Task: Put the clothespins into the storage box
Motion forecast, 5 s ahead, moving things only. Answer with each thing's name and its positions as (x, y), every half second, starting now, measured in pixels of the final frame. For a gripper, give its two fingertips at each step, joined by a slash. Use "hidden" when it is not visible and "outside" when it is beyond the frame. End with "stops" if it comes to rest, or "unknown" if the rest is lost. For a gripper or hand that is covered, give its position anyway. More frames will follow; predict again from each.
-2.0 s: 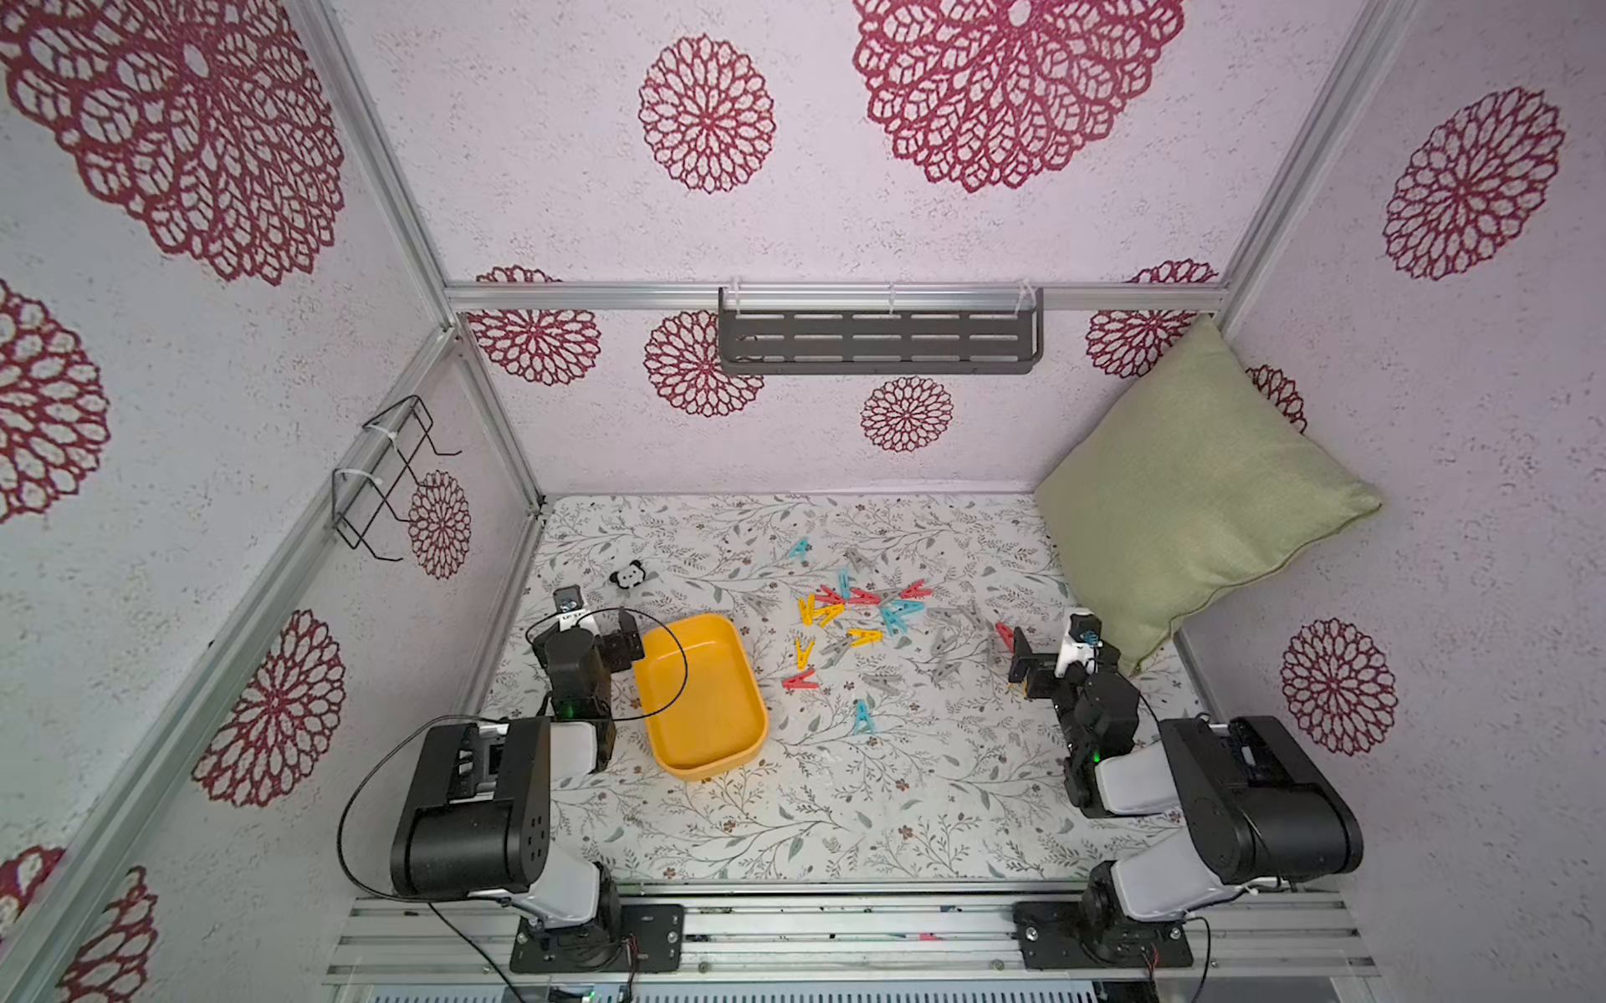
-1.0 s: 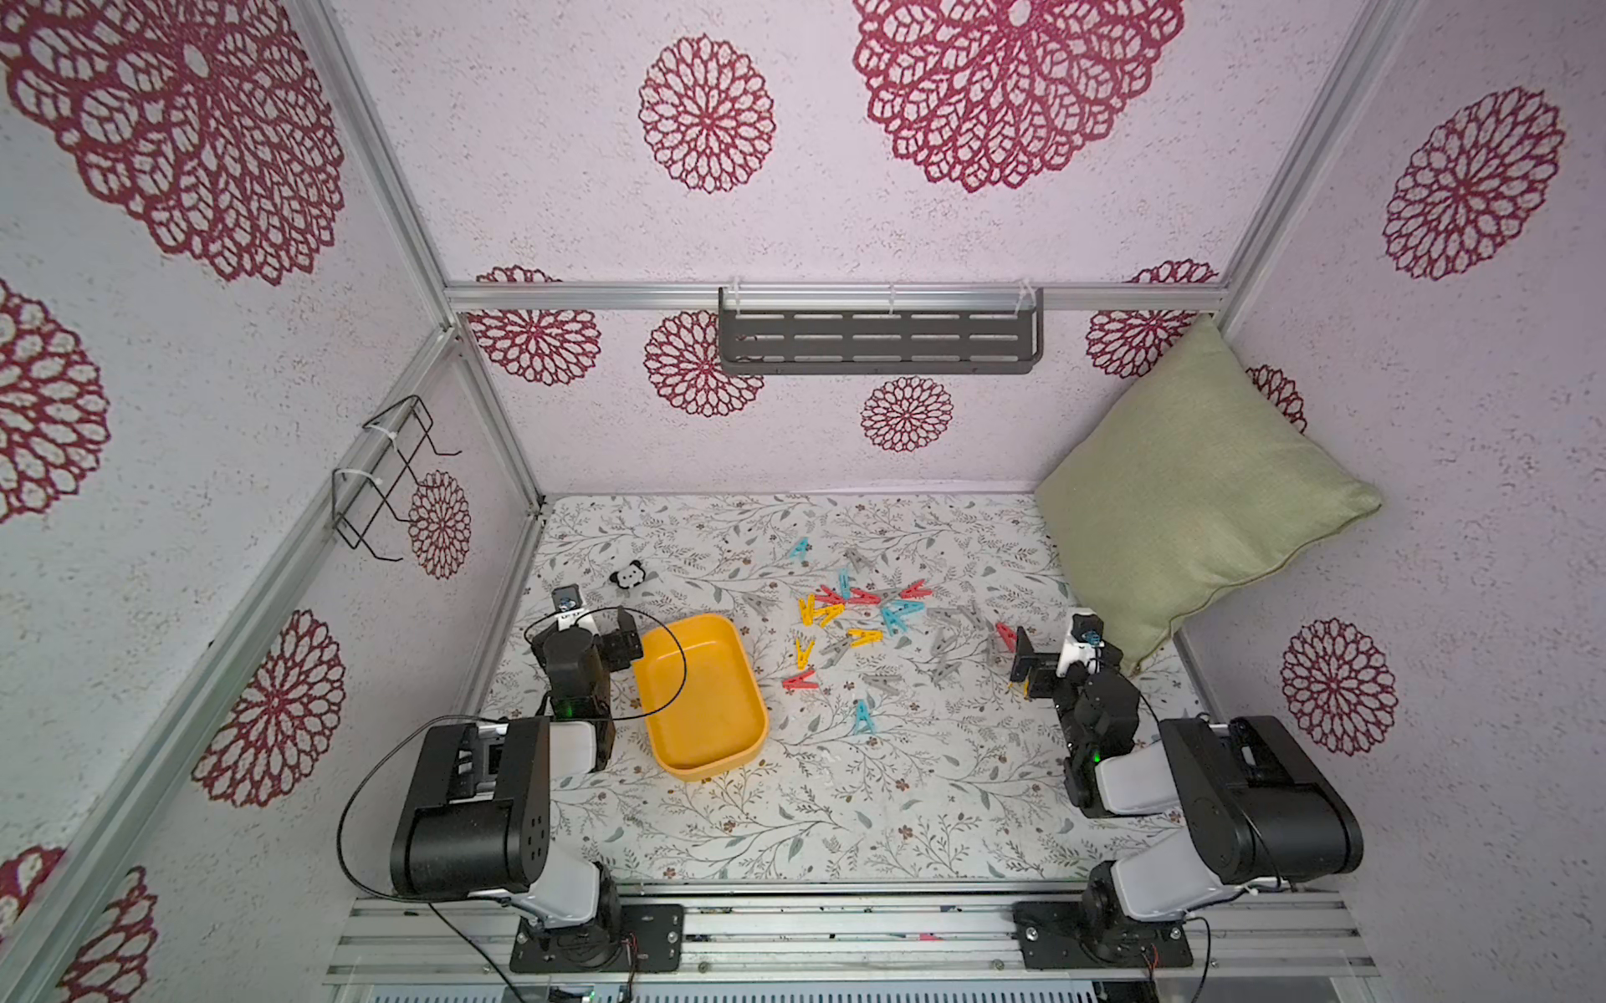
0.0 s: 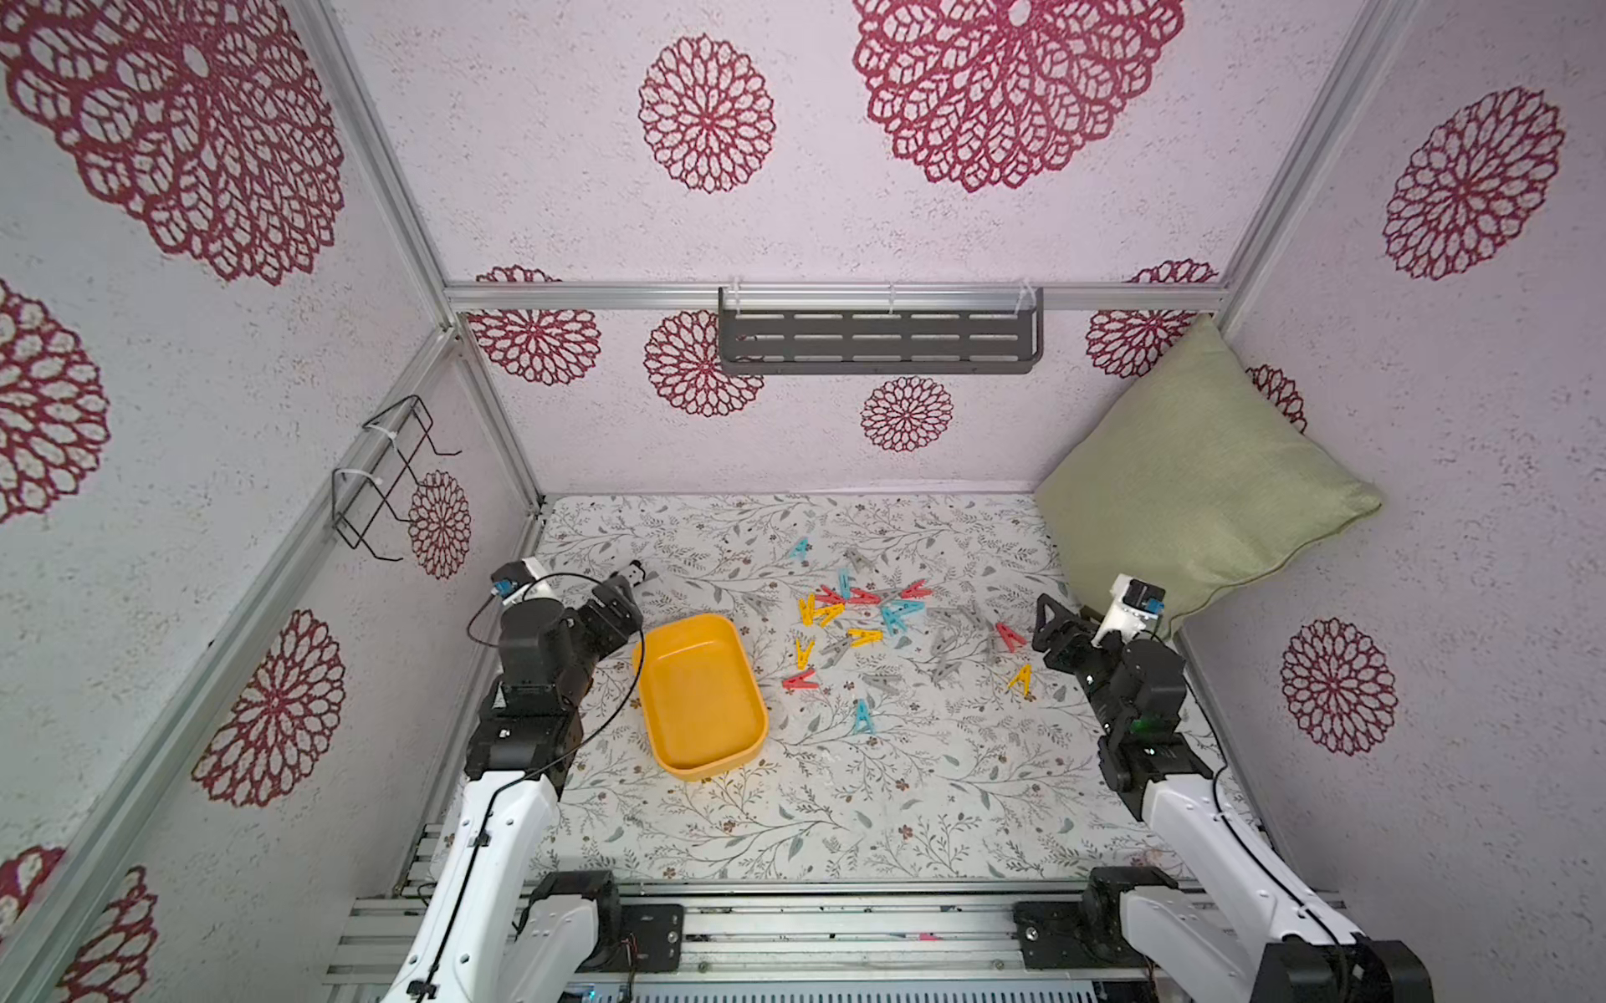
teal clothespin: (861, 717) (861, 717) (861, 717) hidden hidden hidden (856, 703) (827, 676) (734, 665) (712, 715) (710, 715)
robot's left gripper: (578, 616)/(626, 582) (691, 708)/(723, 686) (696, 720)/(727, 696) (689, 724)/(721, 700) (688, 725)/(720, 700) (688, 726)/(719, 701) (687, 727)/(719, 701) (662, 705)/(703, 677) (614, 696)/(655, 657) (632, 713)/(664, 672) (676, 709)/(709, 675)
robot's right gripper: (1039, 600)/(1078, 612) (921, 675)/(936, 676) (864, 712)/(880, 708) (859, 721)/(875, 715) (868, 721)/(878, 717) (862, 721)/(873, 716) (865, 726)/(868, 725) (834, 686)/(836, 685) (736, 677)/(738, 675) (712, 701)/(732, 686) (792, 667)/(820, 652)

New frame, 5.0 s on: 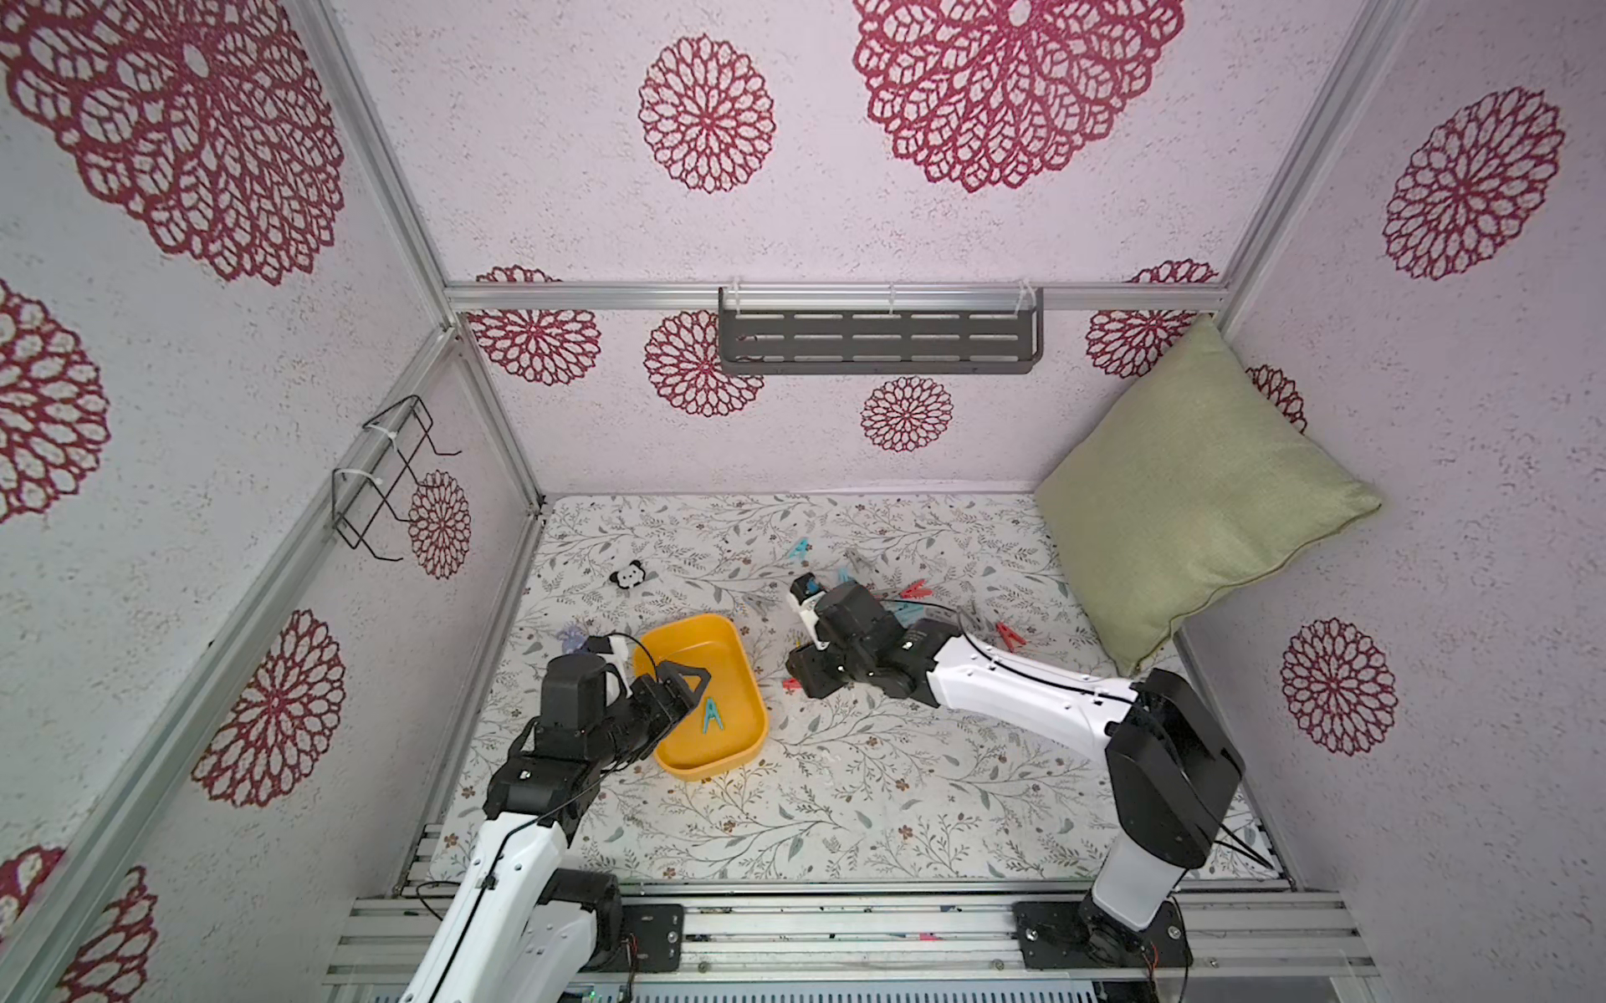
grey clothespin: (886, 702) (886, 702) hidden hidden hidden hidden (733, 715) hidden hidden hidden hidden
robot's left gripper: (676, 709)/(709, 675) (703, 704)/(737, 672) (704, 704)/(740, 673) (702, 701)/(738, 670) (679, 702)/(717, 669) (637, 715)/(673, 676) (659, 719)/(693, 681) (714, 705)/(752, 676) (741, 695)/(781, 668) stops
robot's right gripper: (791, 668)/(820, 652) (879, 695)/(911, 685) (874, 698)/(900, 689) (879, 694)/(881, 693) (818, 678)/(819, 677) (732, 699)/(736, 696) (737, 699)/(756, 685) (877, 644)/(899, 640) (942, 634)/(962, 635) (933, 632)/(950, 634) (933, 633)/(944, 633)

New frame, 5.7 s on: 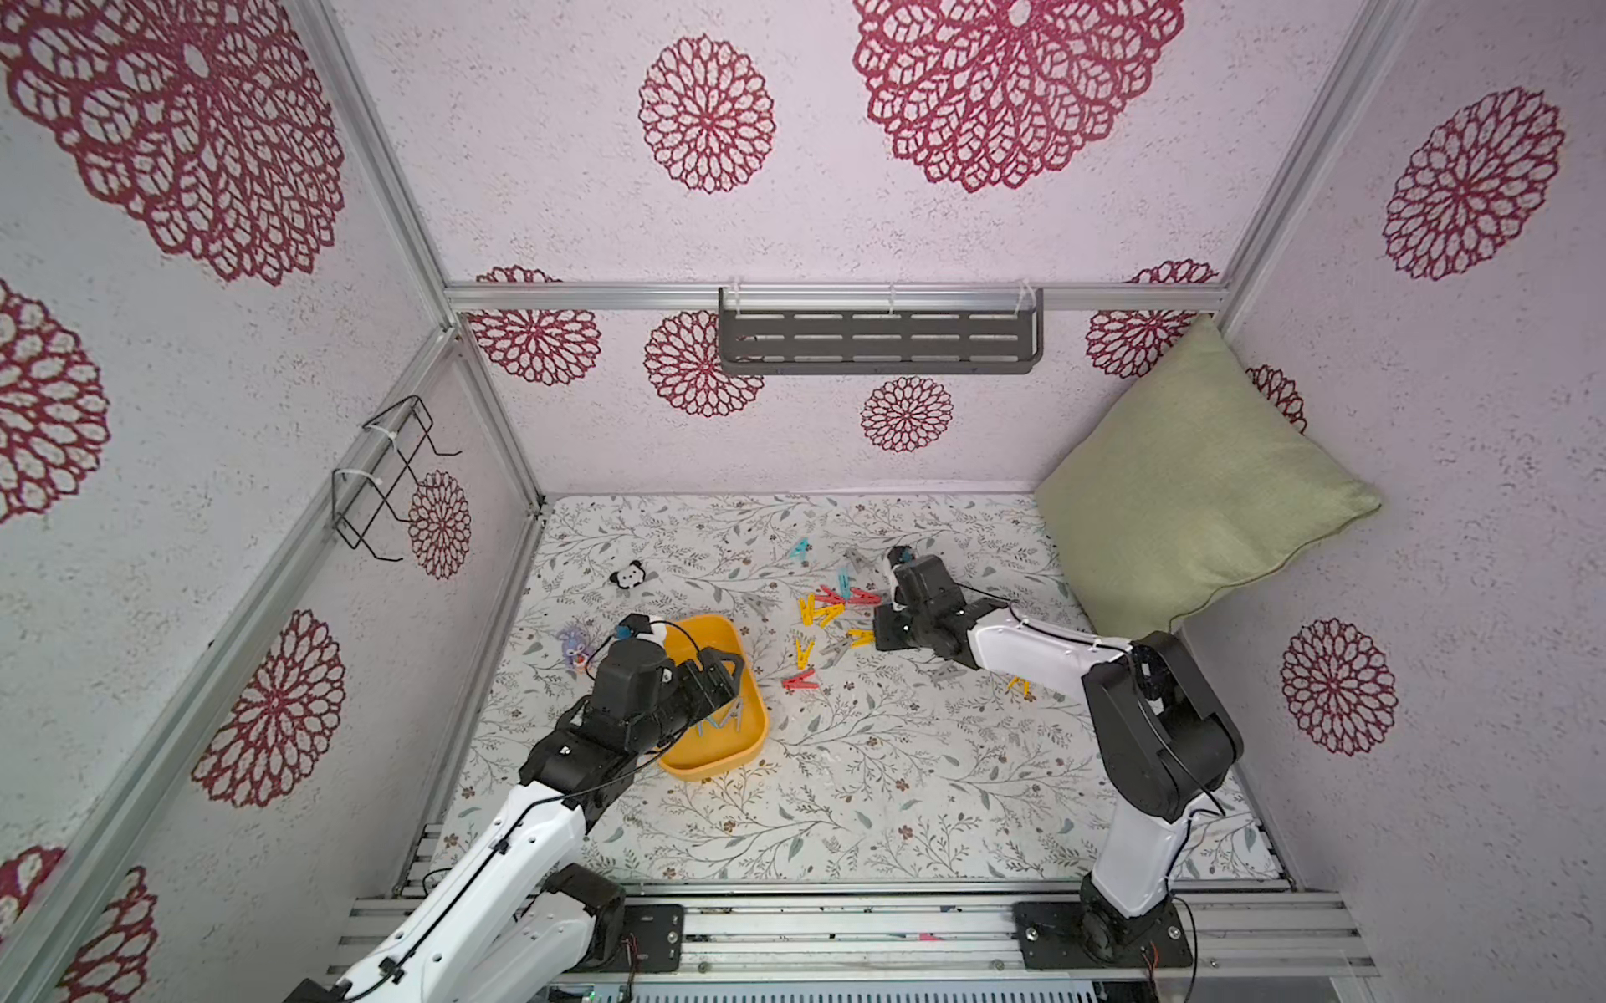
red clothespin: (798, 682) (798, 682) hidden hidden (798, 682) (798, 682) (795, 682) (782, 670) (706, 683) hidden hidden
robot's left gripper: (697, 688)/(739, 659) (627, 706)/(666, 667) (634, 720)/(669, 680) (676, 715)/(712, 680) (686, 707)/(722, 673) (685, 707)/(721, 672) (680, 704)/(717, 670) (662, 705)/(704, 667) (604, 704)/(644, 655) (604, 717)/(642, 667) (641, 709)/(682, 664)
robot's right gripper: (877, 626)/(880, 626) (738, 653)/(740, 652) (712, 692)/(726, 684) (761, 673)/(780, 663) (804, 689)/(832, 673) (796, 692)/(820, 675) (796, 696)/(803, 691) (793, 688)/(795, 687) (706, 686)/(707, 684) (697, 729)/(716, 711) (737, 655)/(758, 640)

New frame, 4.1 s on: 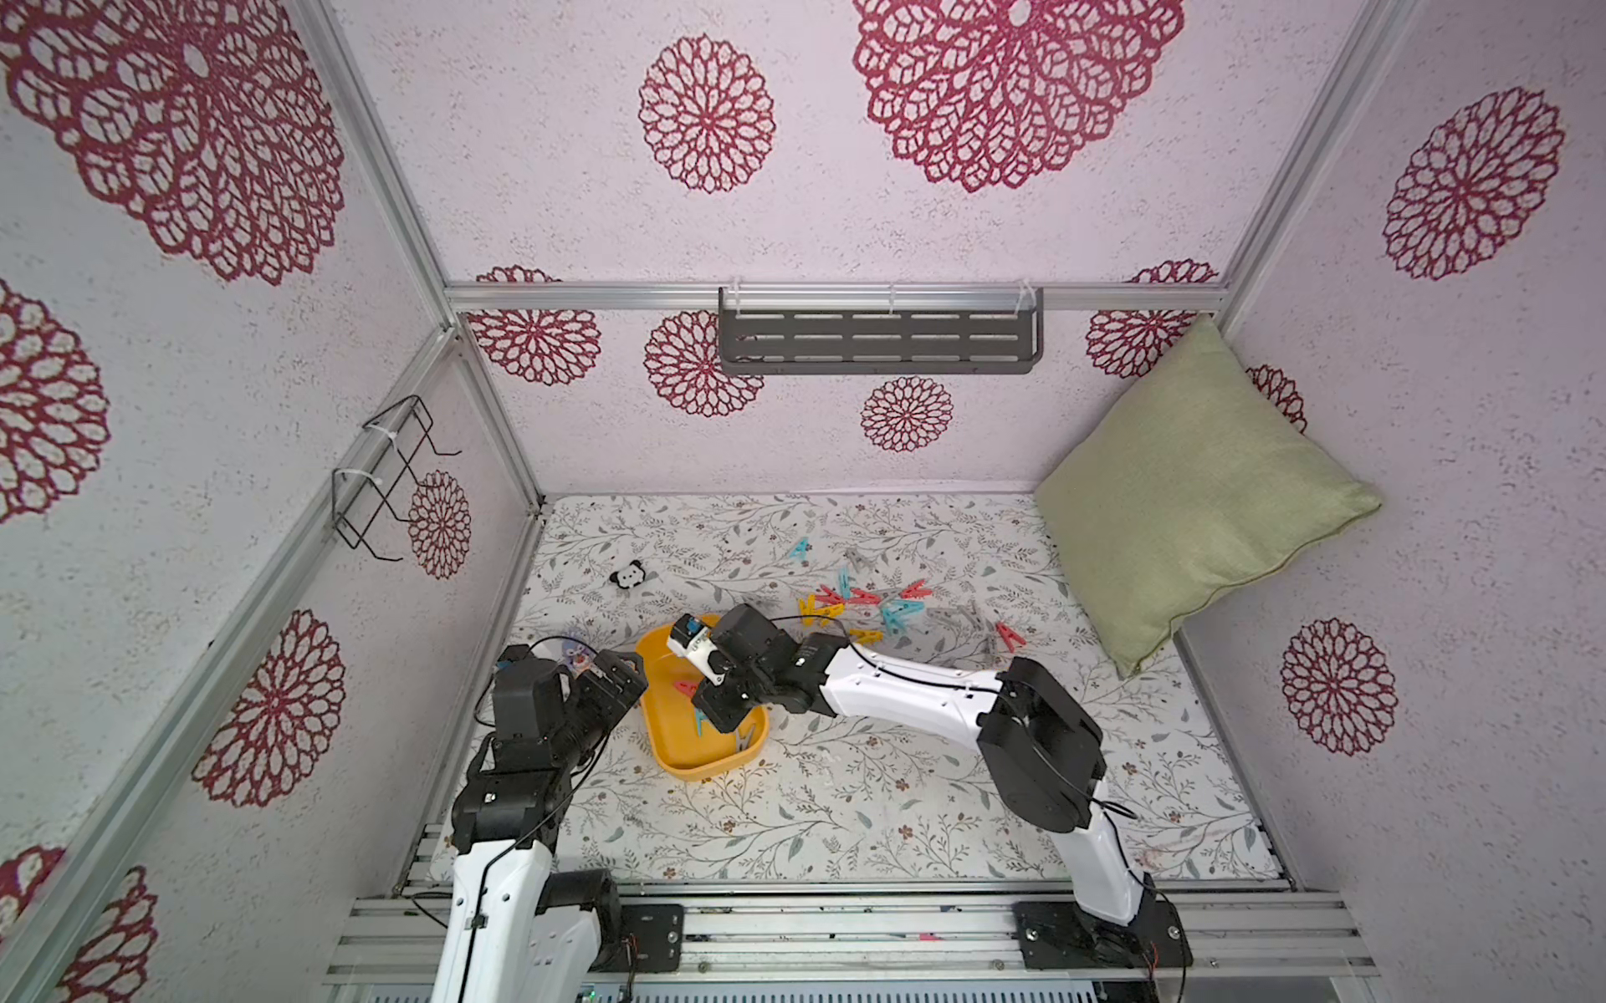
red clothespin: (688, 687) hidden hidden (708, 710) (708, 710) (708, 710) (708, 710) (708, 710) (709, 712) (713, 718) (716, 725)
grey clothespin: hidden hidden hidden (833, 654) (833, 654) hidden hidden (755, 642) (720, 653) (713, 669) (705, 686)
robot's left gripper: (599, 707)/(638, 657) (609, 717)/(646, 667) (655, 705)/(699, 663) (709, 690)/(759, 658) (703, 685)/(753, 652) (702, 685)/(752, 653) (700, 687)/(750, 655) (659, 684)/(707, 646) (619, 707)/(660, 662) (622, 720)/(661, 675) (633, 711)/(670, 664)
robot's right gripper: (698, 701)/(699, 699) (696, 725)/(716, 705) (769, 641)/(791, 629) (844, 656)/(866, 652) (830, 664)/(857, 661) (828, 655)/(848, 652) (836, 657)/(839, 657) (796, 654)/(799, 653) (710, 676)/(713, 674) (700, 694)/(714, 683) (724, 647)/(741, 637)

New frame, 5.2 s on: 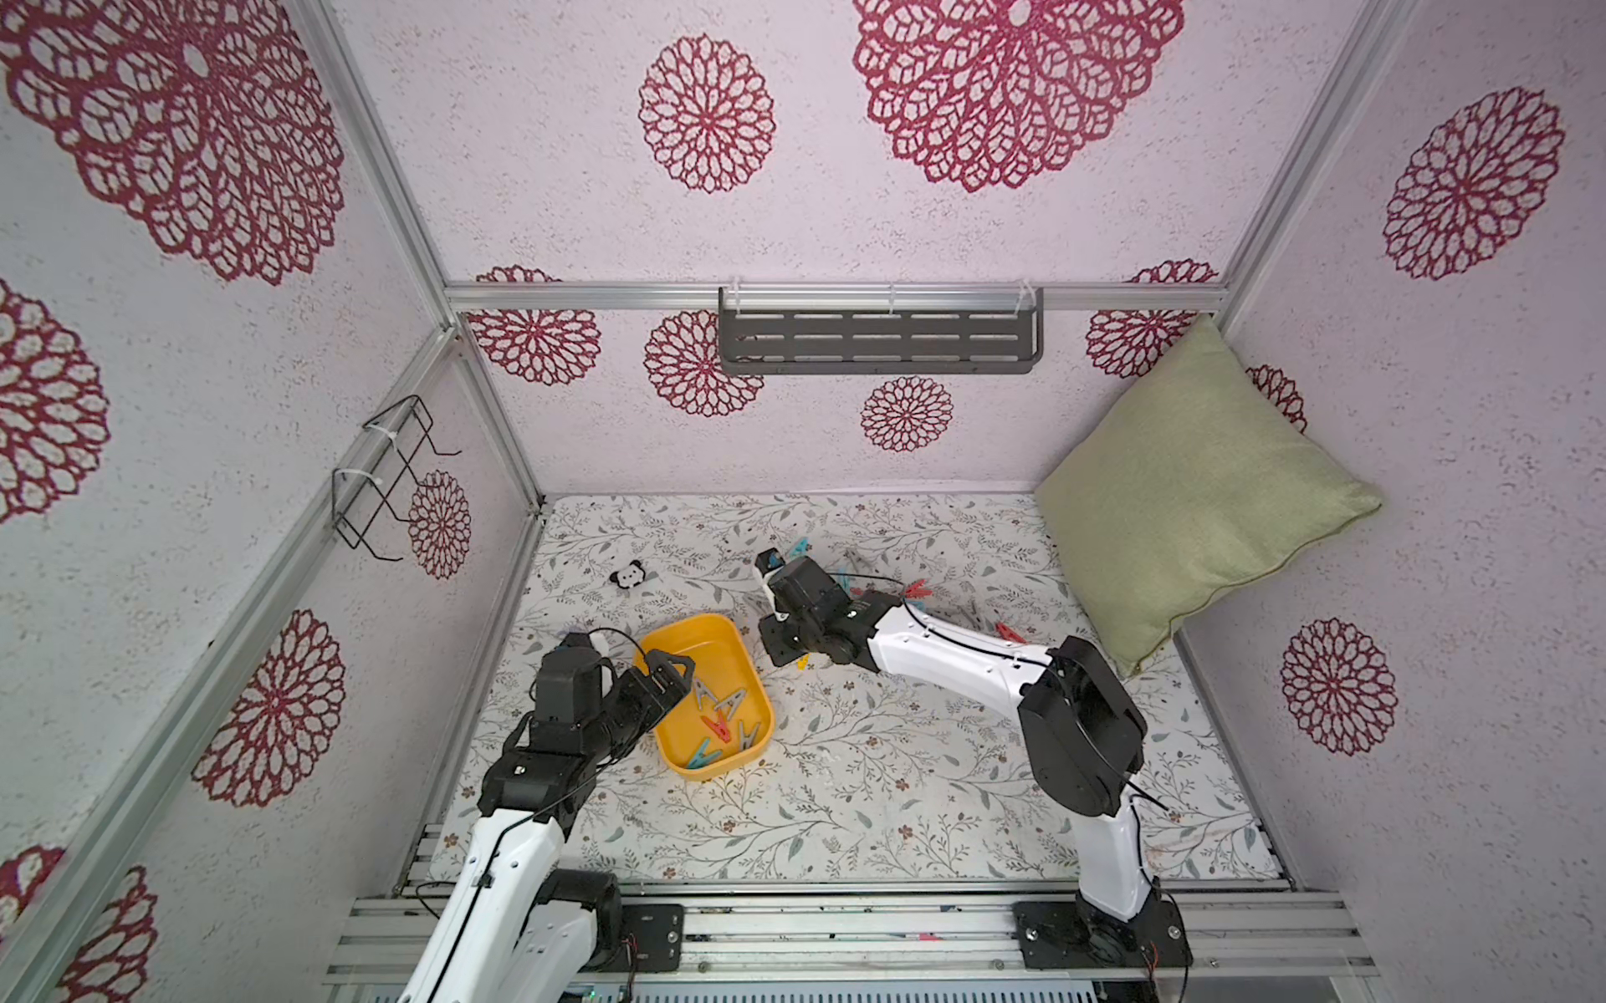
yellow clothespin: (800, 654) (800, 654) (800, 654) (803, 654) (816, 659) hidden hidden hidden (700, 705) hidden hidden
robot's left gripper: (652, 706)/(693, 662) (684, 699)/(729, 662) (684, 697)/(730, 660) (683, 697)/(730, 659) (678, 696)/(725, 659) (639, 699)/(684, 659) (619, 732)/(661, 687) (622, 738)/(664, 691) (635, 728)/(676, 682) (677, 713)/(723, 673) (684, 705)/(730, 667)
robot's right gripper: (764, 635)/(782, 626) (813, 634)/(829, 630) (805, 639)/(821, 635) (805, 641)/(817, 639) (809, 642)/(812, 641) (743, 627)/(746, 626) (690, 676)/(692, 675) (685, 683)/(698, 675) (725, 642)/(744, 632) (814, 617)/(838, 609) (832, 626)/(858, 616)

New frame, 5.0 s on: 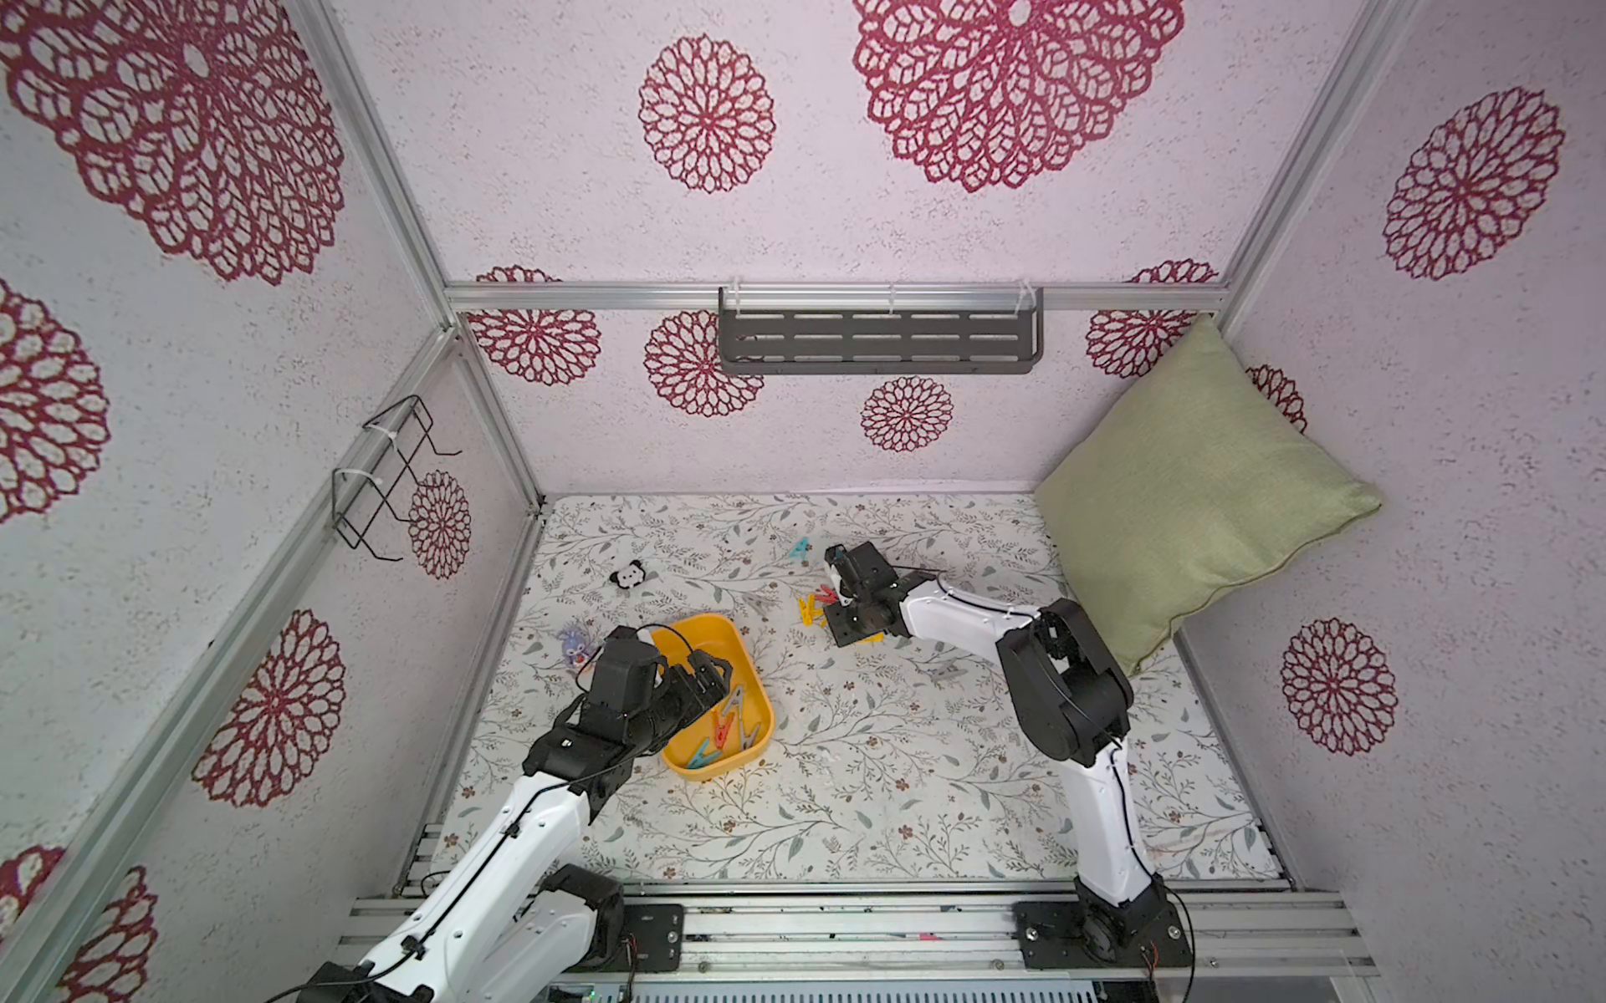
yellow clothespin: (866, 637) hidden hidden hidden (873, 659) hidden hidden (713, 683) (713, 685) (713, 685) hidden
robot's left gripper: (684, 705)/(730, 667) (685, 705)/(730, 666) (687, 703)/(732, 665) (690, 701)/(735, 663) (683, 699)/(729, 662) (634, 695)/(675, 651) (615, 705)/(652, 659) (622, 713)/(658, 666) (649, 712)/(686, 668) (685, 701)/(727, 663) (697, 691)/(741, 655)
robot's right gripper: (832, 626)/(858, 616) (842, 629)/(860, 622) (847, 634)/(868, 627) (859, 639)/(868, 636) (858, 637)/(860, 636) (750, 624)/(753, 623) (713, 662)/(716, 660) (702, 658)/(721, 646) (760, 610)/(784, 599) (883, 625)/(903, 622) (883, 627)/(900, 624)

